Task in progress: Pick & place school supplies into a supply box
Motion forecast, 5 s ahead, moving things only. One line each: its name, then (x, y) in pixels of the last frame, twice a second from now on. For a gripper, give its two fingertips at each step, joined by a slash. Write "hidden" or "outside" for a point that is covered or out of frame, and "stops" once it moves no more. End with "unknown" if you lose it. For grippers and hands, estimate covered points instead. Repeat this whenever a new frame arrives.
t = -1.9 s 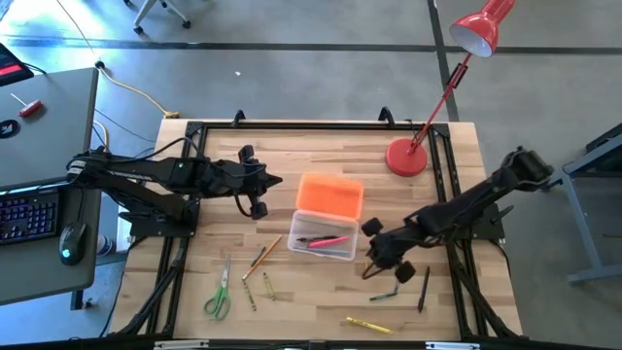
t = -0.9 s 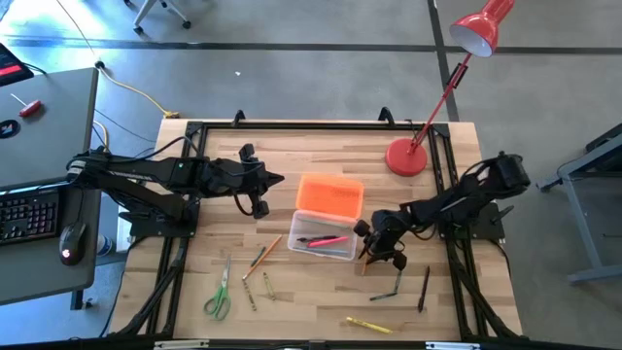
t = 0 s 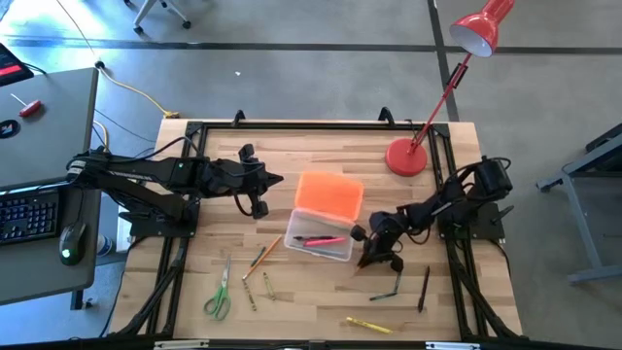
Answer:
black and grey pen: (313, 237) (317, 228) stops
dark grey crayon: (258, 256) (258, 256) (258, 256) (258, 256) (258, 256) hidden hidden hidden hidden hidden (225, 208)
robot's left gripper: (283, 177)/(283, 178) (283, 177)/(284, 179) (284, 179)/(284, 181) (279, 191)/(279, 193) (262, 228)/(263, 229) (256, 245)/(258, 248) (268, 244)/(270, 246) (277, 240)/(279, 243) (279, 239)/(281, 242) (282, 233)/(284, 235) (279, 231)/(280, 232)
robot's right gripper: (362, 267)/(361, 267) (357, 270)/(357, 269) (313, 220)/(313, 220) (309, 227)/(309, 227) (312, 229)/(312, 225) (312, 229)/(312, 224) (309, 228)/(310, 224) (309, 229)/(310, 224) (309, 229)/(310, 225) stops

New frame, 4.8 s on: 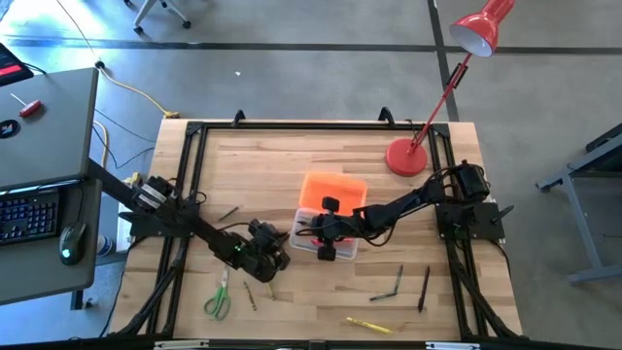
long orange pencil: (267, 253) (266, 239) (294, 229) (324, 228) stops
dark grey crayon: (228, 213) (219, 200) (211, 190) (212, 186) (212, 186) hidden hidden hidden hidden hidden (213, 185)
robot's left gripper: (283, 234)/(284, 235) (278, 221)/(279, 222) (306, 226)/(306, 228) (337, 231)/(337, 233) (347, 226)/(347, 232) (333, 199)/(333, 206) (239, 167)/(243, 173) (217, 182)/(220, 185) (214, 182)/(218, 185) stops
robot's right gripper: (309, 232)/(309, 228) (313, 226)/(314, 221) (322, 239)/(322, 234) (339, 273)/(339, 268) (344, 283)/(344, 278) (343, 282)/(342, 277) (339, 276)/(339, 270) (337, 272)/(337, 266) stops

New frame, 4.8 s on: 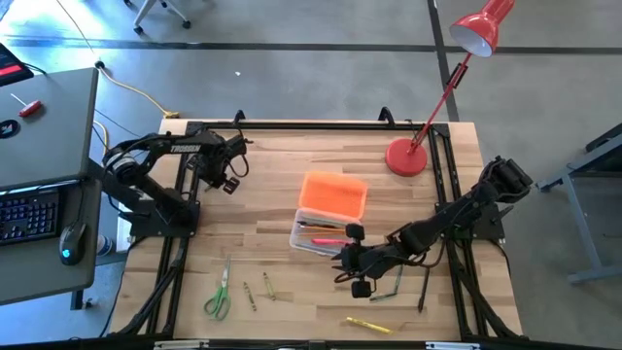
dark grey crayon: (212, 186) (215, 185) (234, 186) (264, 199) hidden hidden hidden (266, 224) (266, 224) (270, 224) (274, 225)
robot's left gripper: (212, 184)/(216, 187) (218, 183)/(221, 185) (238, 184)/(239, 184) (279, 189)/(281, 192) (284, 197)/(288, 201) (288, 199)/(291, 202) (293, 207)/(295, 209) (295, 211)/(297, 213) (291, 208)/(295, 212) (292, 206)/(299, 212) (299, 205)/(305, 212)

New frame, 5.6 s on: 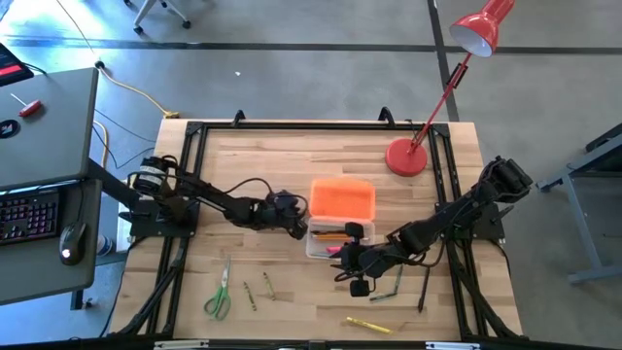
robot's left gripper: (300, 209)/(305, 214) (300, 209)/(306, 214) (301, 207)/(307, 213) (295, 211)/(300, 216) (293, 212)/(298, 218) (295, 208)/(300, 214) (295, 208)/(300, 212) (298, 209)/(300, 211) (321, 222)/(322, 224) (347, 237)/(349, 243) (349, 230)/(351, 237)
robot's right gripper: (331, 265)/(331, 260) (331, 266)/(331, 260) (331, 266)/(331, 261) (331, 266)/(331, 261) (331, 266)/(331, 261) (332, 266)/(331, 261) (333, 271)/(332, 266) (332, 272)/(332, 266) (332, 272)/(332, 267) (365, 289)/(364, 284) (392, 297)/(390, 292)

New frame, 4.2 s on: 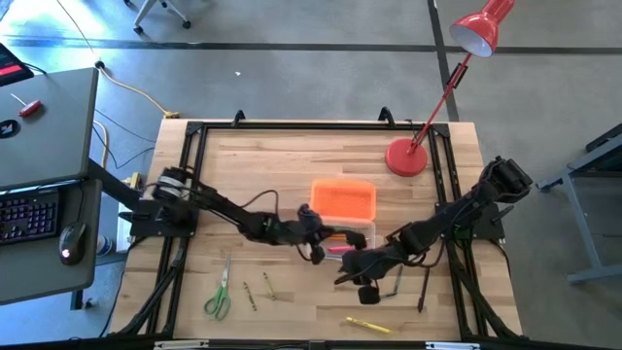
green crayon: (398, 278) hidden hidden hidden (400, 278) (396, 277) (372, 254) (351, 241) (345, 243) stops
robot's left gripper: (335, 231)/(336, 233) (347, 235)/(349, 241) (349, 230)/(351, 236) (356, 237)/(357, 241) (364, 233)/(364, 236) (363, 231)/(363, 234) (355, 211)/(355, 214) (339, 212)/(340, 215) stops
robot's right gripper: (341, 280)/(340, 275) (374, 291)/(373, 286) (398, 299)/(395, 295) (397, 286)/(394, 282) (399, 281)/(396, 277) (396, 279)/(396, 278) (368, 268)/(368, 268) (342, 232)/(342, 231) (340, 254)/(339, 248) (367, 301)/(365, 294) (378, 303)/(376, 297)

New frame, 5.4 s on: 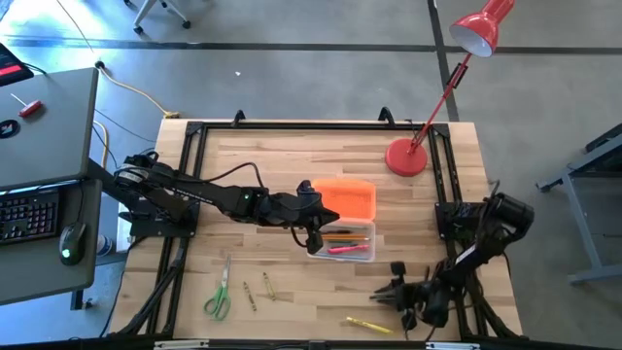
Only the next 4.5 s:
dark teal crayon: (383, 297) (370, 280) (357, 263) (344, 246) stops
black pen: (424, 289) (424, 289) (424, 289) (424, 289) (424, 289) (424, 289) (424, 289) (424, 289) (423, 289) (412, 299)
robot's right gripper: (376, 296)/(375, 290) (376, 292)/(375, 291) (358, 267)/(358, 266) (341, 246)/(340, 244) (342, 259)/(341, 255) (399, 295)/(395, 291) (424, 296)/(419, 294) (426, 299)/(421, 296) (421, 294)/(417, 292) (411, 307)/(410, 307)

